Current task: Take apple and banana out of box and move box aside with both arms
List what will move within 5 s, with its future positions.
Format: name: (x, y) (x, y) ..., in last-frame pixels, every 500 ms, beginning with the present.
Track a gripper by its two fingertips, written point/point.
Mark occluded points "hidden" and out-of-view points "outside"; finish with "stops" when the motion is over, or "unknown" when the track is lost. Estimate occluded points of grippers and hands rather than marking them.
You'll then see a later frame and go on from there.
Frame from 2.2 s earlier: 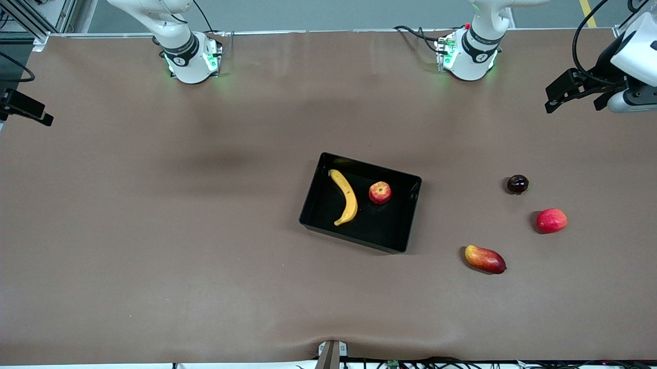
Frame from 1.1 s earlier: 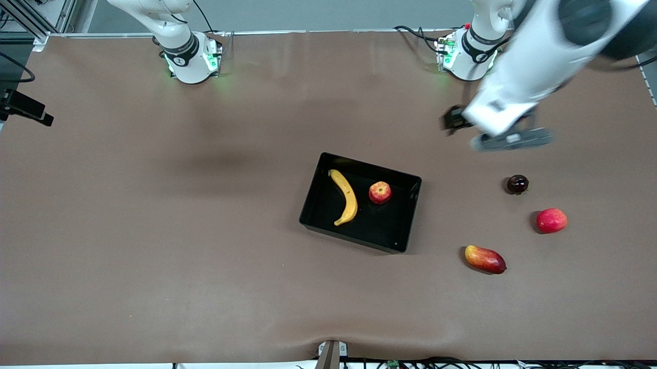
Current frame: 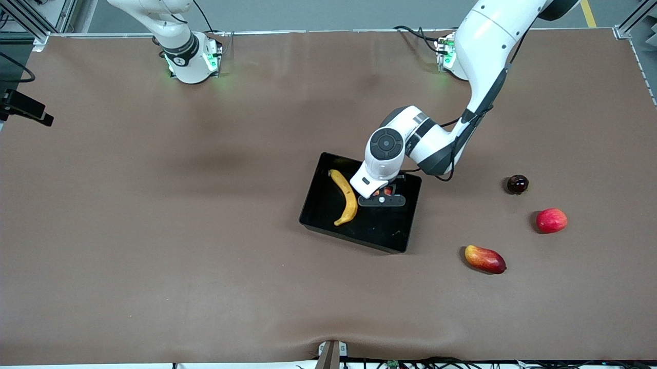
red-yellow apple: (380, 192) (382, 192) (393, 210) (442, 217) (496, 217) (493, 217) (495, 218) (494, 219) (491, 219) (488, 216) (486, 214)
robot's left gripper: (364, 186)/(391, 186) (370, 185)/(388, 185) (380, 201)/(399, 201) (437, 204)/(459, 205) (491, 208)/(512, 210) (478, 207)/(496, 209) (487, 210)/(505, 212) (482, 212)/(500, 213) (482, 212)/(499, 212) (479, 206)/(497, 207) (473, 204)/(491, 205)
robot's right gripper: (9, 117)/(51, 122) (9, 117)/(50, 122) (9, 117)/(50, 122) (9, 117)/(50, 122) (10, 117)/(51, 122) (11, 117)/(52, 122) (13, 117)/(54, 122) (13, 118)/(54, 123) (17, 119)/(57, 123) (20, 120)/(61, 123) (22, 122)/(62, 125)

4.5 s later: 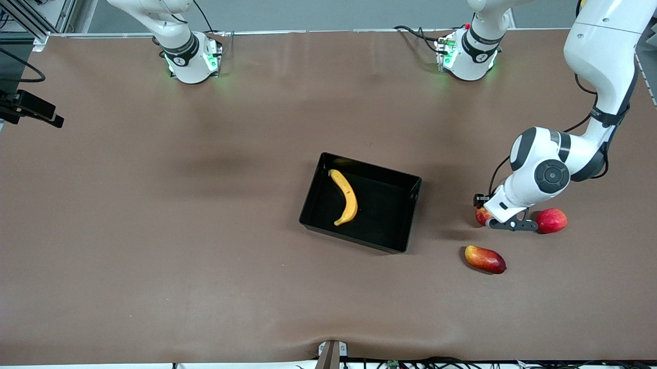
robot's left gripper: (478, 206)/(496, 207) (474, 204)/(491, 205) (475, 204)/(493, 205) (475, 204)/(493, 204) (474, 202)/(494, 203) (477, 208)/(507, 210) (423, 190)/(456, 193) (348, 180)/(378, 187) (335, 192)/(362, 198) (340, 197)/(361, 201) (342, 203)/(353, 205)

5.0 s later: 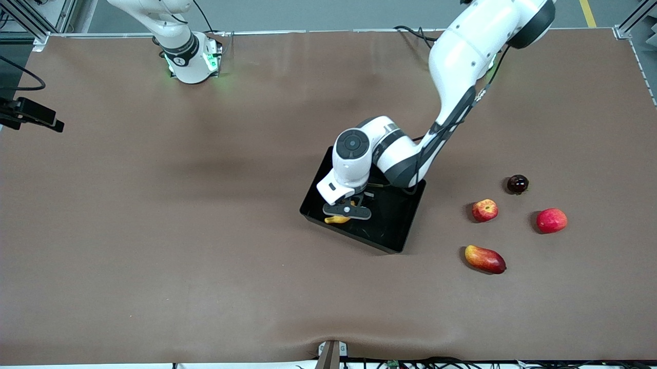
yellow banana: (346, 199) (411, 209) (475, 218) (517, 231) (537, 244) (531, 244) stops
black box: (363, 199) (363, 199) (363, 199) (363, 199) (363, 199) (363, 199) (363, 199) (364, 197) (357, 197) (325, 207) (262, 213)
robot's left gripper: (343, 204)/(354, 205) (378, 205)/(391, 206) (474, 229)/(488, 229) (525, 241)/(537, 240) (536, 252)/(548, 250) (527, 252)/(542, 250) (536, 256)/(567, 251) (553, 221)/(594, 213) (553, 166)/(599, 157) (560, 137)/(606, 130) (558, 133)/(602, 127)
robot's right gripper: (22, 126)/(61, 128) (33, 131)/(71, 128) (88, 157)/(126, 149) (141, 161)/(178, 158) (212, 176)/(246, 178) (268, 181)/(300, 185) (295, 181)/(322, 187) (311, 183)/(321, 185) (313, 188)/(315, 188) (271, 198)/(273, 199) (197, 208)/(199, 208)

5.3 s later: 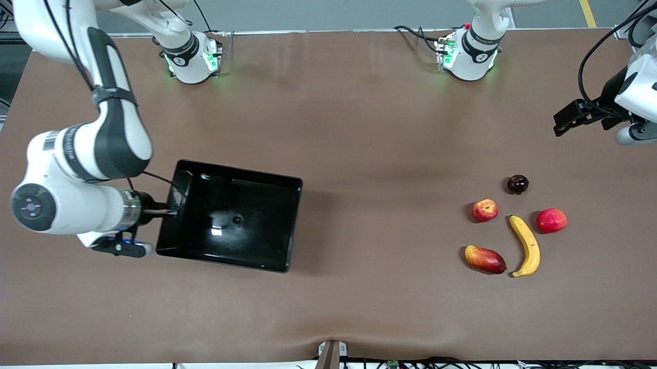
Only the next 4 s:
black box: (230, 215) (190, 215) (150, 206) (143, 202) stops
robot's right gripper: (171, 209)/(173, 209) (135, 209)/(137, 210) (98, 205)/(100, 205) (92, 201)/(94, 201) (83, 207)/(100, 207) (67, 229)/(97, 221) (112, 222)/(145, 224) (68, 175)/(108, 178) (26, 121)/(74, 117)

